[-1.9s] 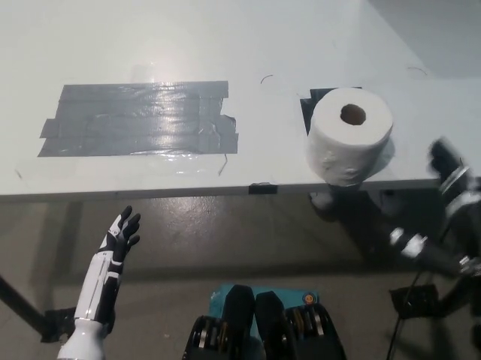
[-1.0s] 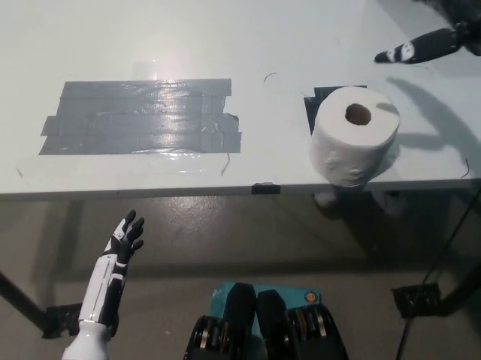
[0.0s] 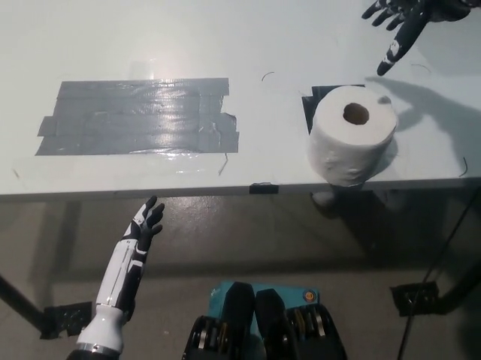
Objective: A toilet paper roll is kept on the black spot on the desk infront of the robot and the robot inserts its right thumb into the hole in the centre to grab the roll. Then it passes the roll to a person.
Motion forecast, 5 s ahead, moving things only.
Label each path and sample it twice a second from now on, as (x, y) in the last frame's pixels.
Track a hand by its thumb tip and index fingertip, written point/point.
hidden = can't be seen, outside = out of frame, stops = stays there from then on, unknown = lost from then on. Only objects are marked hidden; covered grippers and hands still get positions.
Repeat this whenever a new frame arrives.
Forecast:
white toilet paper roll: (352, 136) (352, 136) (352, 136) (352, 136) (352, 136) (352, 136) (352, 136) (352, 136) (351, 135) (346, 129) (357, 115)
left robot hand: (162, 227)/(155, 197) (164, 220)/(159, 190) (167, 216)/(162, 186) (169, 214)/(165, 184) (170, 212)/(167, 183) (171, 210)/(167, 180) (171, 209)/(168, 178) (168, 211)/(165, 181) (168, 212)/(164, 182) (167, 211)/(163, 181) (165, 207)/(161, 177)
right robot hand: (379, 74)/(362, 17) (371, 92)/(355, 37) (367, 107)/(352, 54) (366, 112)/(354, 55) (363, 104)/(353, 47) (357, 107)/(345, 50) (350, 119)/(333, 65) (352, 129)/(332, 88) (349, 128)/(333, 91) (344, 121)/(336, 91) (375, 113)/(380, 101)

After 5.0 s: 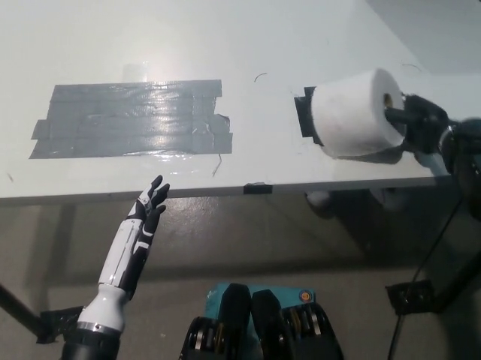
white toilet paper roll: (358, 114) (372, 92) (354, 59) (381, 25) (368, 1) (304, 17) (329, 32) (300, 30) (287, 59) (278, 60) hidden
left robot hand: (165, 206)/(161, 176) (160, 205)/(157, 175) (161, 196)/(158, 166) (168, 168)/(165, 137) (171, 161)/(168, 129) (172, 161)/(169, 130) (174, 162)/(171, 131) (177, 162)/(175, 131) (179, 162)/(177, 131) stops
right robot hand: (377, 112)/(383, 101) (379, 106)/(374, 113) (362, 75)/(350, 89) (385, 41)/(366, 60) (371, 4)/(360, 22) (328, 15)/(320, 9) (348, 34)/(351, 7) (316, 32)/(318, 1) (300, 60)/(304, 15) (298, 63)/(305, 2) outside
human hand: outside outside outside (298, 6)/(318, 24) (247, 93)/(273, 151) (235, 75)/(263, 139) (233, 46)/(267, 112) (239, 21)/(273, 94) (248, 31)/(267, 112) (240, 32)/(255, 105) (225, 0)/(241, 7)

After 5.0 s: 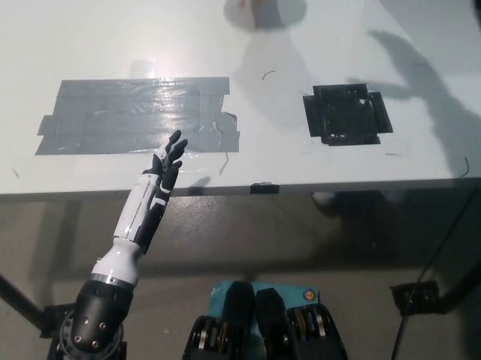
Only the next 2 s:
left robot hand: (181, 162)/(180, 130) (180, 172)/(180, 140) (175, 196)/(172, 166) (173, 221)/(168, 193) (169, 239)/(163, 210)
right robot hand: outside (348, 47)/(398, 0) (326, 214)/(353, 136) (322, 287)/(342, 208) (314, 295)/(336, 215)

